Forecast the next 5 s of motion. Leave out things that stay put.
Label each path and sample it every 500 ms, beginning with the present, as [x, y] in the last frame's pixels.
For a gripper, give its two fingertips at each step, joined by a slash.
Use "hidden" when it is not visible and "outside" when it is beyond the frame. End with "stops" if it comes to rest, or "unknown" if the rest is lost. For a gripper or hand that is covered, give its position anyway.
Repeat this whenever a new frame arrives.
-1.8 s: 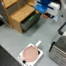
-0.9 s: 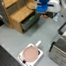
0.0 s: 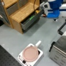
toaster oven glass door: [63, 35] [63, 35] [63, 35] [63, 35] [63, 35] [63, 34] [61, 33] [60, 32] [59, 32] [58, 32] [57, 32]
gripper: [56, 20]/outside [62, 21]/outside outside outside outside outside [63, 27]/outside [60, 26]/outside [57, 26]/outside [55, 26]/[64, 25] [53, 27]/[61, 27]

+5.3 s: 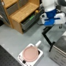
toaster oven glass door: [56, 32] [55, 32] [54, 33] [54, 34] stops
gripper: [51, 28]/[60, 28] [49, 28]/[57, 28] [46, 26]/[53, 27] [44, 26]/[52, 28] [44, 26]/[52, 29] [45, 25]/[53, 27] [46, 25]/[54, 26] [47, 26]/[55, 26] [48, 28]/[57, 26] [50, 30]/[59, 27] [51, 31]/[60, 28]

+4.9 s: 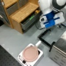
gripper: [51, 31]/[60, 28] [53, 32]/[61, 28] [55, 33]/[64, 28] [58, 34]/outside [59, 36]/outside [59, 36]/outside [59, 36]/outside [60, 36]/outside [63, 37]/outside [63, 38]/outside [63, 38]/outside

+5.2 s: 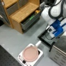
metal oven tray: hidden hidden hidden hidden hidden hidden [65, 38] [64, 38] [63, 37] [62, 37] [61, 36]
teal bowl: hidden hidden hidden hidden hidden hidden hidden [65, 35] [65, 35] [65, 34] [64, 34]
gripper: [63, 38]/outside [64, 38]/outside [65, 36]/outside [65, 36]/outside [65, 36]/outside [64, 35]/[65, 34] [62, 34]/[63, 33] [62, 34]/[63, 33] [61, 33]/[62, 32] [59, 32]/[60, 31] [58, 32]/[59, 31]

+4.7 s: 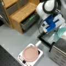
metal oven tray: [62, 36] [61, 36] [61, 36] [60, 35] [59, 35] [59, 35] [59, 36] stops
teal bowl: [64, 34] [64, 33] [63, 33] [62, 33] [61, 32] [61, 33] [61, 33] stops
orange toy vegetable: hidden hidden hidden hidden [62, 36] [62, 36] [61, 35] [59, 34] stops
gripper: [58, 32]/[59, 31] [58, 32]/[59, 31] [57, 31]/[58, 31] [56, 31]/[57, 30] [56, 31]/[57, 30] [55, 31]/[56, 30] [49, 33]/[54, 30] [48, 33]/[55, 29] [48, 34]/[55, 29] [47, 33]/[55, 29] [47, 33]/[55, 28]

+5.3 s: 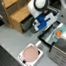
gripper: [47, 33]/[54, 28] [47, 33]/[55, 28] [47, 32]/[55, 28] [48, 32]/[56, 28] [50, 31]/[59, 29] [53, 30]/[62, 29] [53, 30]/[62, 29] [52, 31]/[62, 30] [52, 32]/[61, 32] stops

